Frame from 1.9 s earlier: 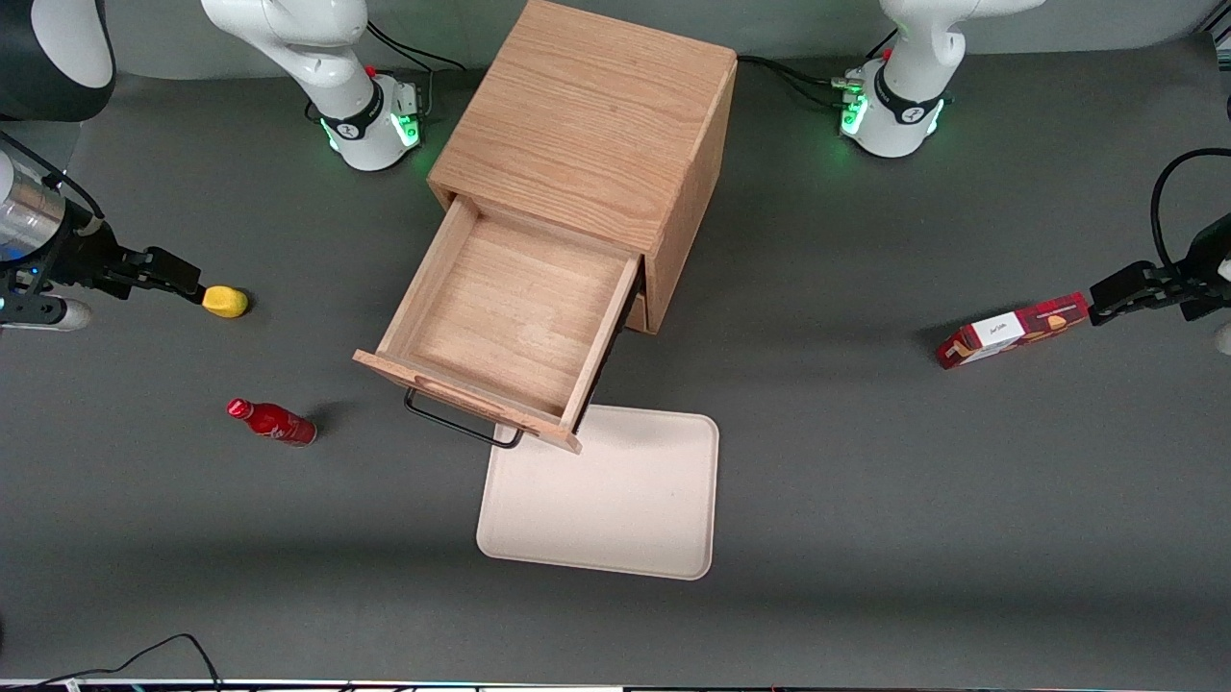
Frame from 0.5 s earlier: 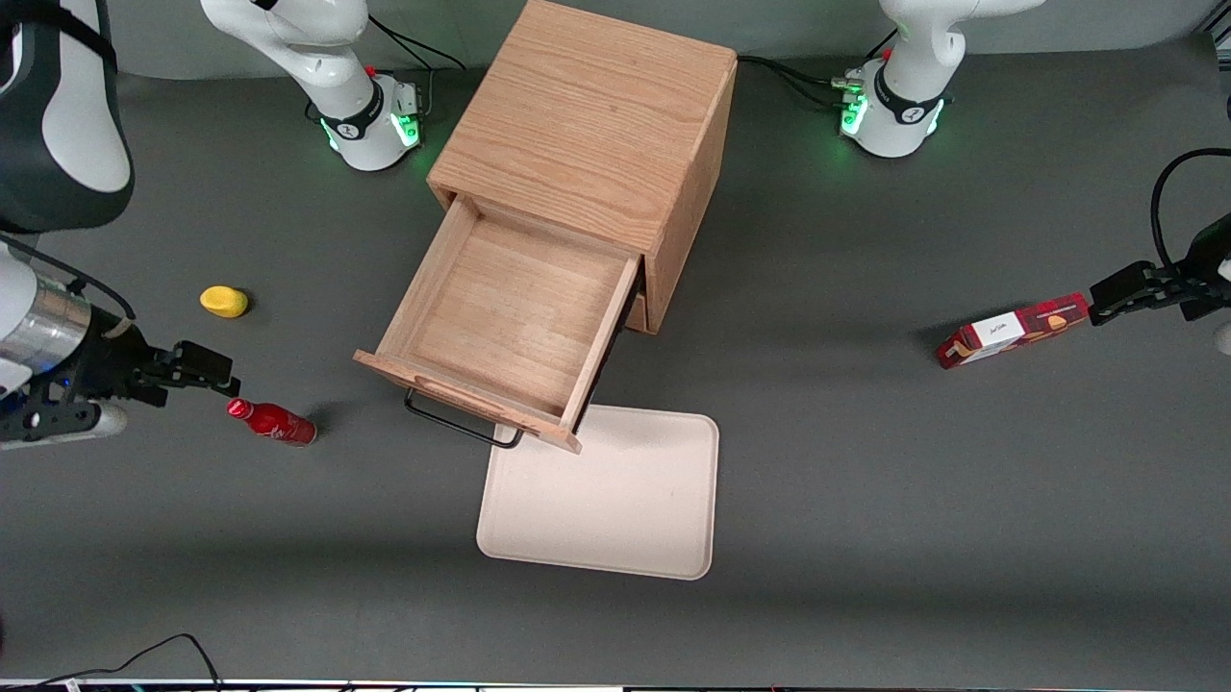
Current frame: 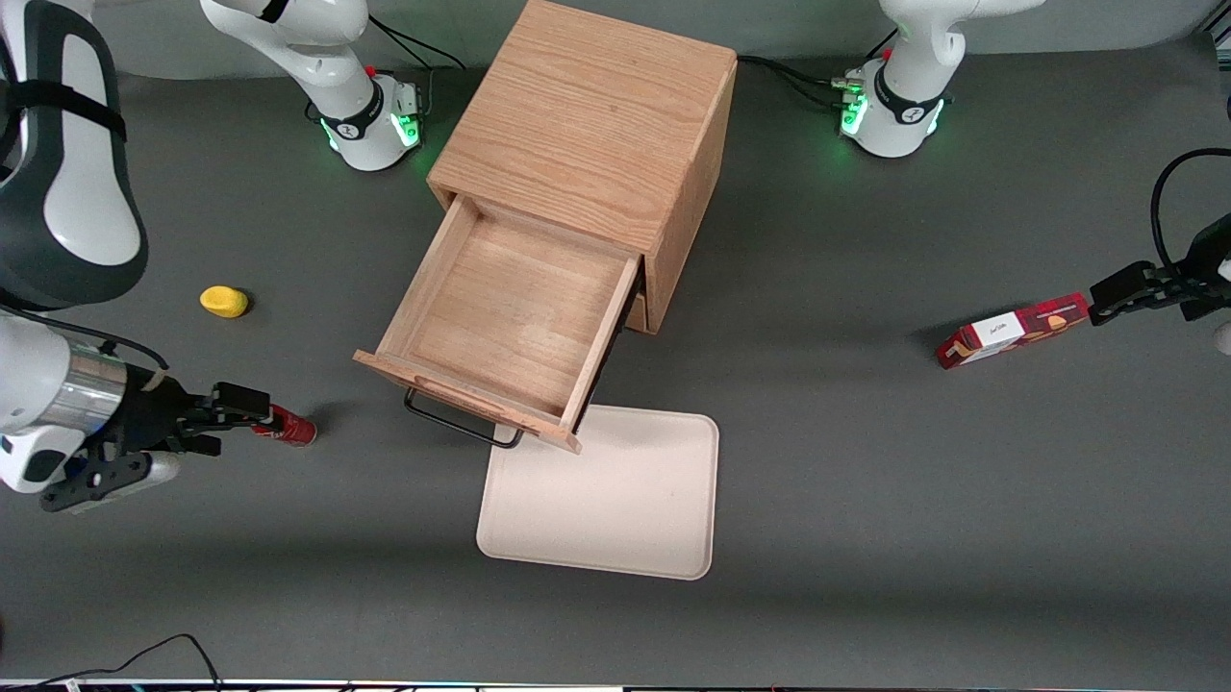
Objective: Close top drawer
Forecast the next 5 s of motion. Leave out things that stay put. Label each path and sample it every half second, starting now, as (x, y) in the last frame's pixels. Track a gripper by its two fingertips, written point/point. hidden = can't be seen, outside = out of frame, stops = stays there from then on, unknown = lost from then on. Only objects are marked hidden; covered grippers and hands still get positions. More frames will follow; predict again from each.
wooden top drawer: (508, 321) (508, 321) (508, 321) (508, 321) (508, 321) (508, 321) (512, 315) (517, 300) (526, 279) (535, 261) (544, 240)
gripper: (223, 447)/(281, 426) (325, 463)/(369, 412) (387, 464)/(421, 409) (404, 465)/(437, 413) (413, 464)/(445, 412) (420, 464)/(451, 413) (427, 462)/(459, 411) (449, 451)/(480, 400) (467, 428)/(497, 376) (475, 404)/(503, 352) (489, 377)/(516, 324)

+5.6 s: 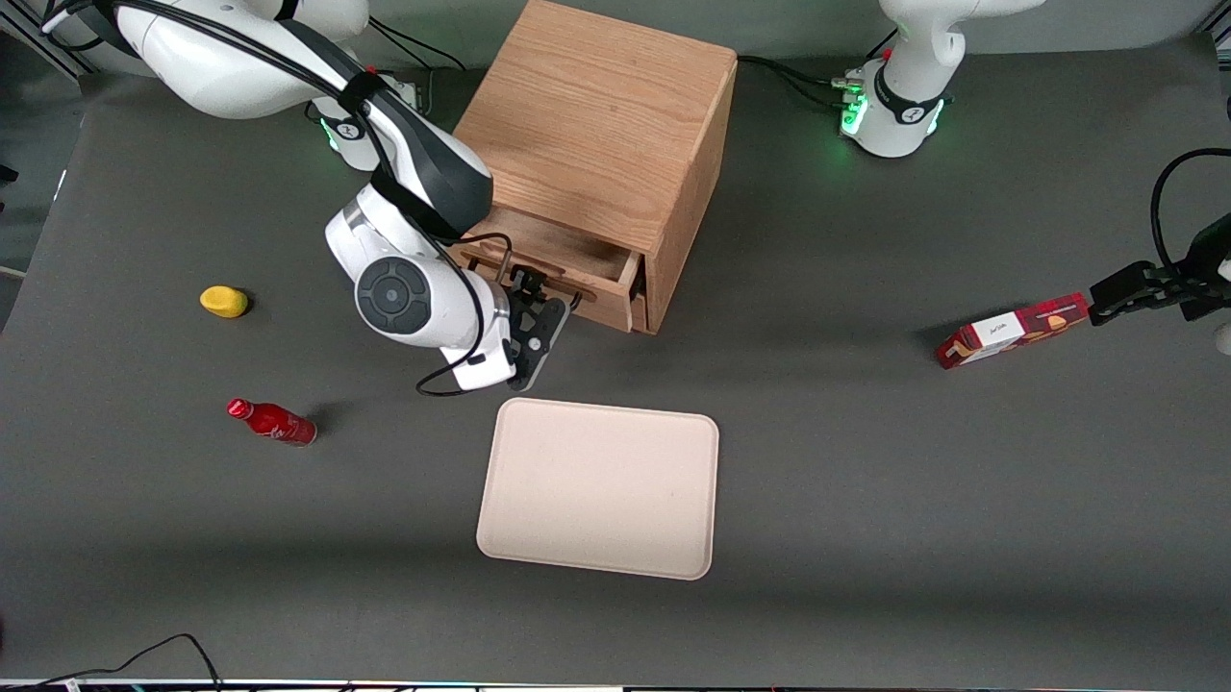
wooden top drawer: (556, 213) (565, 193) (571, 181) stops
gripper: (513, 349)/(540, 297) (521, 331)/(547, 279) (526, 319)/(553, 267) (530, 314)/(557, 262) (529, 312)/(556, 260) (522, 305)/(549, 252) (509, 297)/(539, 241) (369, 340)/(419, 288) (171, 367)/(244, 335) (127, 320)/(204, 307) (84, 281)/(162, 277)

